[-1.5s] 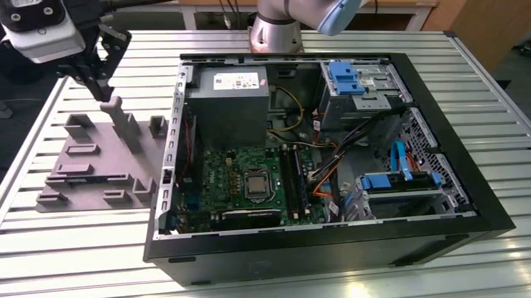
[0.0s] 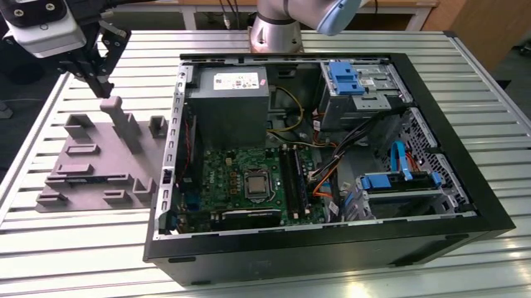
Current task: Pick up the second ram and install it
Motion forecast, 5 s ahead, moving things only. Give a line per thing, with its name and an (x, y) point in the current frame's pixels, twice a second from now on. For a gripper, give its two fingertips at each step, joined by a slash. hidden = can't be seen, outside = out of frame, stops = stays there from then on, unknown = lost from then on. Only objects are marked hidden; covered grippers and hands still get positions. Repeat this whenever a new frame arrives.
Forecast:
gripper: (110, 99)/(109, 99) (110, 99)/(109, 99) (105, 99)/(105, 99) (100, 99)/(99, 99) (98, 99)/(98, 99) (90, 100)/(90, 100) (82, 100)/(81, 100) (80, 100)/(79, 100) (78, 100)/(78, 100) (74, 100)/(74, 100) (65, 100)/(65, 100)

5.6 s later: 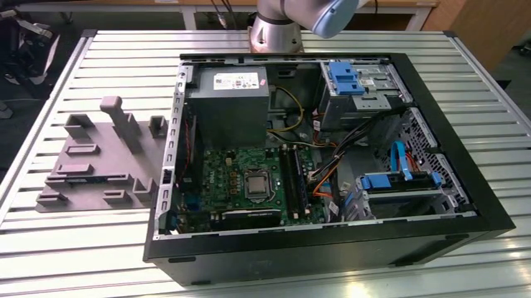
gripper: (51, 101)/(50, 101) (41, 101)/(41, 101) (38, 101)/(37, 101) (34, 101)/(34, 101) stops

